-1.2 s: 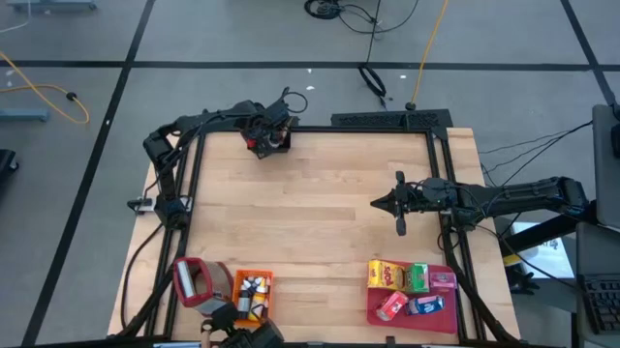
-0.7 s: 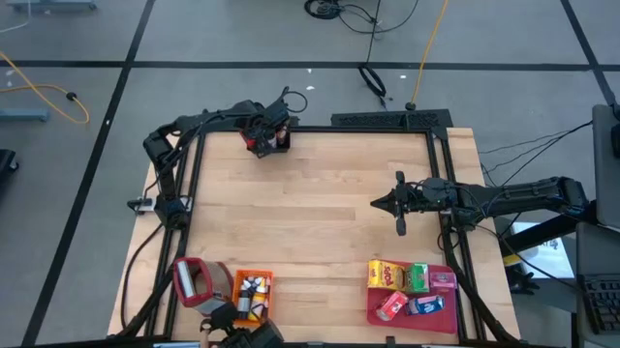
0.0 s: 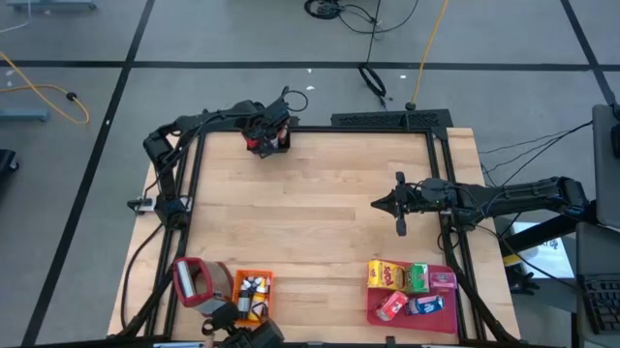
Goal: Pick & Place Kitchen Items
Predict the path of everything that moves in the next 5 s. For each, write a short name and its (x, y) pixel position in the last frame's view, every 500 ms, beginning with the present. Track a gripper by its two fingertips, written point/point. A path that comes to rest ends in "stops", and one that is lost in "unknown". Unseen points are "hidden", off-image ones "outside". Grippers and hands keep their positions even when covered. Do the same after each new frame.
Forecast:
robot's left gripper: (248, 128)/(258, 144) (248, 126)/(259, 145) (246, 116)/(257, 136) (245, 119)/(259, 136) (250, 154)/(260, 173) (241, 181)/(250, 200) (243, 193)/(250, 214) stops
robot's right gripper: (371, 205)/(371, 205) (371, 205)/(371, 205) (370, 206)/(370, 206) (370, 206)/(370, 206) (379, 203)/(379, 203) (389, 200)/(389, 200) stops

